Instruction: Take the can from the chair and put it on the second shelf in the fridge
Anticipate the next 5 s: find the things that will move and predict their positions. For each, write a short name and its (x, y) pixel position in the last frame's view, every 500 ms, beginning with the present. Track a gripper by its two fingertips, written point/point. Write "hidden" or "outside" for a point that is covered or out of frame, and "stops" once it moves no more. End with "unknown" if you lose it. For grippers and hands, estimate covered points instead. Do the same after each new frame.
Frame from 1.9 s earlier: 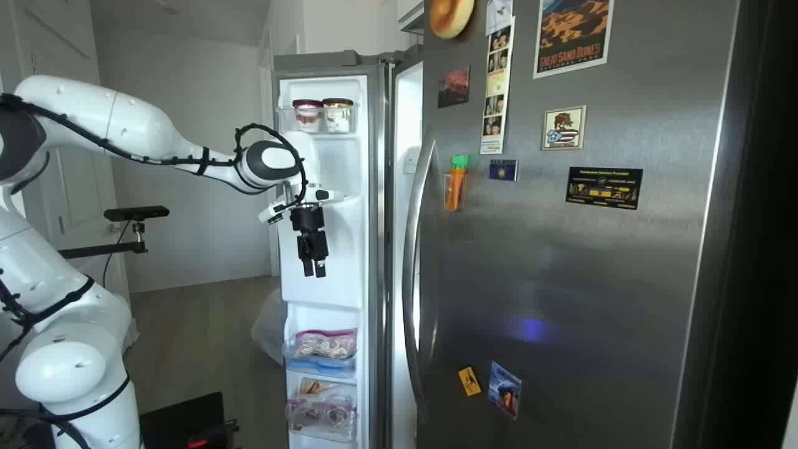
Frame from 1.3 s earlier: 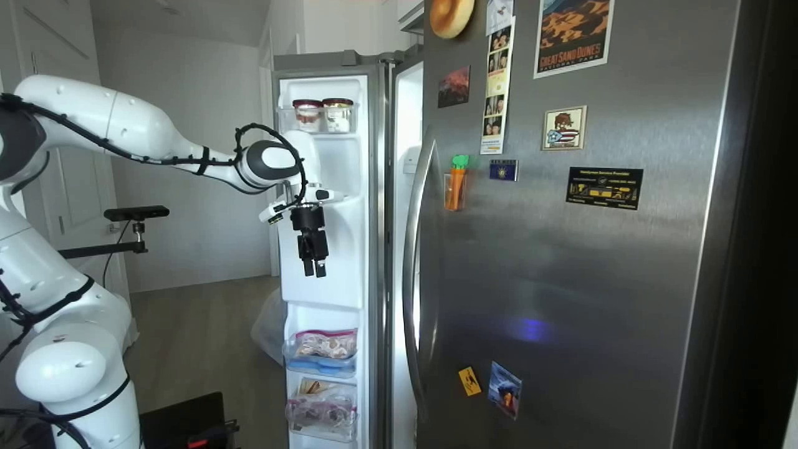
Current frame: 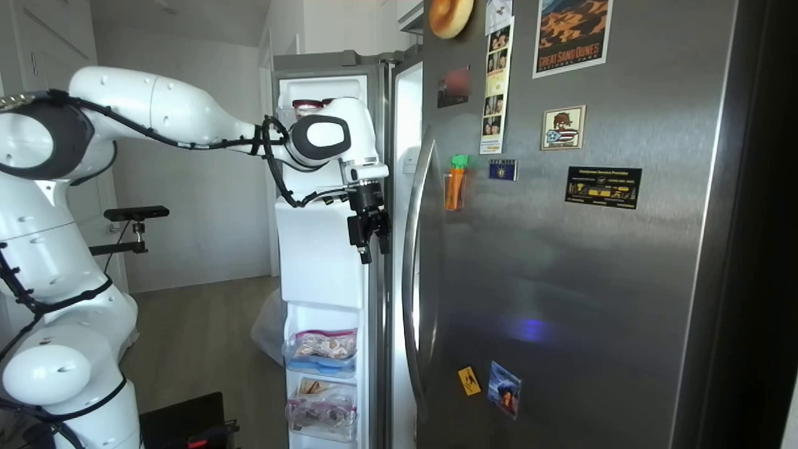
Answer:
gripper: (369, 263)/(386, 254) (372, 266)/(398, 255) (370, 266)/(397, 255) (359, 272)/(381, 261) (340, 269)/(364, 259) (351, 281)/(386, 269) (374, 314)/(419, 301) (371, 358)/(426, 349) (334, 419)/(402, 414) outside outside

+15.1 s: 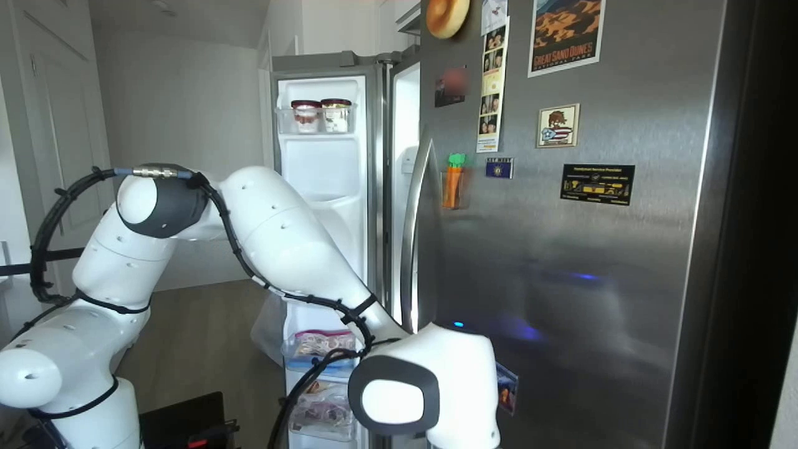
blue and white can: hidden hidden (384, 440) (377, 388) (366, 341) (360, 311) (355, 285) (351, 267) (349, 262) (358, 247) (369, 201)
gripper: outside outside outside/(391, 437) (394, 374)/(372, 361) (381, 326)/(356, 320) (375, 294)/(350, 293) (370, 269)/(344, 272) (363, 247)/(337, 252) (363, 246)/(337, 251) (369, 237)/(344, 244) (378, 186)/(358, 198)

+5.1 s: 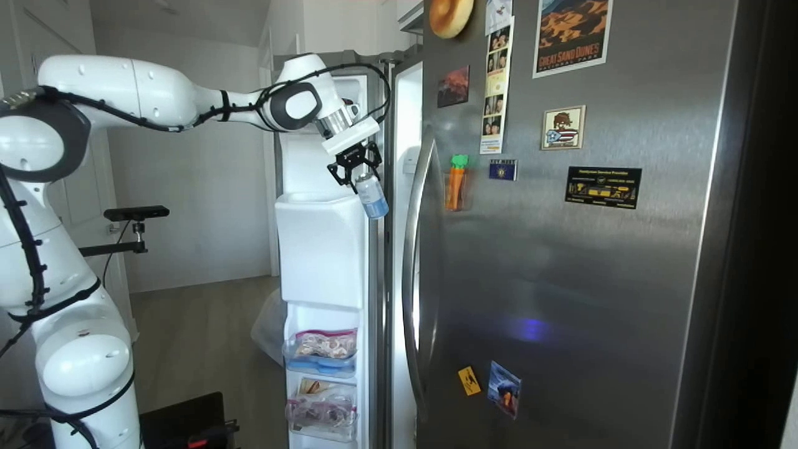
blue and white can: (370, 195) (357, 155) (334, 144) (323, 149) (317, 155) (313, 161) (313, 171) (315, 178) (322, 184) (325, 196) (325, 196)
gripper: (378, 180)/(358, 192) (362, 141)/(347, 154) (337, 131)/(322, 141) (327, 136)/(312, 145) (323, 144)/(308, 151) (319, 149)/(304, 154) (320, 160)/(305, 165) (322, 167)/(306, 171) (328, 167)/(311, 173) (329, 166)/(309, 173) (326, 158)/(306, 165)

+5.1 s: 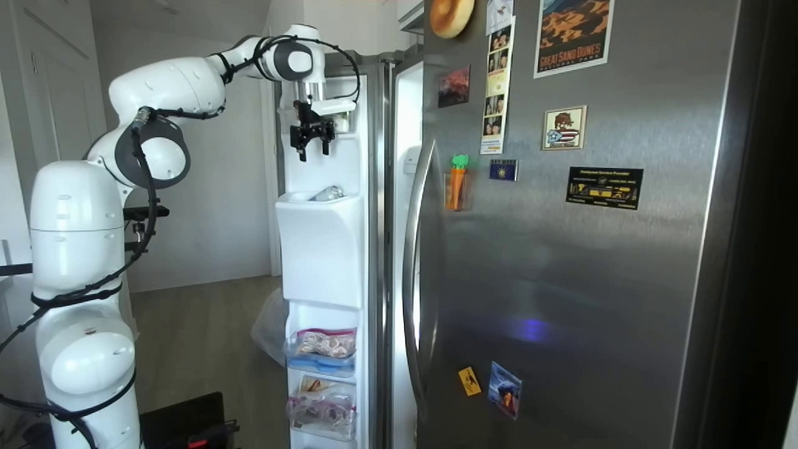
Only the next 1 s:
gripper: (325, 155)/(305, 161) (312, 135)/(286, 139) (307, 130)/(278, 132)

